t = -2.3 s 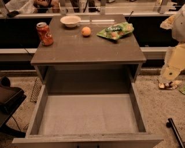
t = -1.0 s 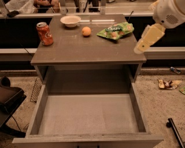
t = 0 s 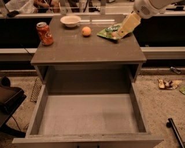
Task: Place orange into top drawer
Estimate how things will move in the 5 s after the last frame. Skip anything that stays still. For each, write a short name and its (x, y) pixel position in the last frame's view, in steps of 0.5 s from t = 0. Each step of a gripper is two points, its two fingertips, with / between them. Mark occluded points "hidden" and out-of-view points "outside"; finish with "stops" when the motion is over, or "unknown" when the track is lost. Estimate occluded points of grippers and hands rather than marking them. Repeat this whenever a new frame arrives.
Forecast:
robot gripper: (117, 37)/(130, 1) (100, 31)/(112, 1) (89, 27)/(99, 3) (86, 29)/(96, 7) (82, 31)/(93, 10) (80, 35)/(91, 16) (81, 35)/(88, 21) (82, 35)/(86, 27) (82, 35)/(85, 29) (81, 34)/(84, 28) (81, 32)/(84, 26)

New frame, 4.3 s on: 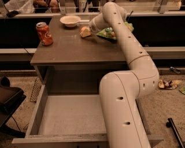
orange: (85, 31) (85, 29) hidden hidden hidden hidden hidden (101, 22) (111, 66) (104, 70) (94, 77)
robot gripper: (81, 35)/(84, 29) (81, 33)/(84, 27) outside outside outside outside (86, 0)/(91, 0) (91, 29)/(101, 18) (103, 71)/(112, 61) (96, 75)/(105, 65) (87, 83)/(95, 72)

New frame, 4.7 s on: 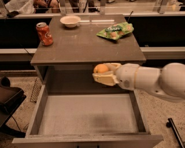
orange: (101, 71) (90, 80) (79, 90) (72, 97) (71, 98) (71, 100) (69, 100) stops
robot gripper: (93, 76)/(102, 66) (84, 86)/(91, 75) (74, 96)/(80, 85) (67, 103)/(73, 92) (67, 105)/(72, 93) (67, 106)/(72, 95) (66, 113)/(74, 91) (66, 118)/(77, 88) (68, 110)/(80, 81) (73, 96)/(85, 68) (79, 83)/(94, 55)

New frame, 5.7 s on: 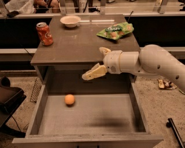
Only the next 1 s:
robot gripper: (83, 77)/(100, 49) (92, 64)/(114, 38) (108, 47)/(138, 23)

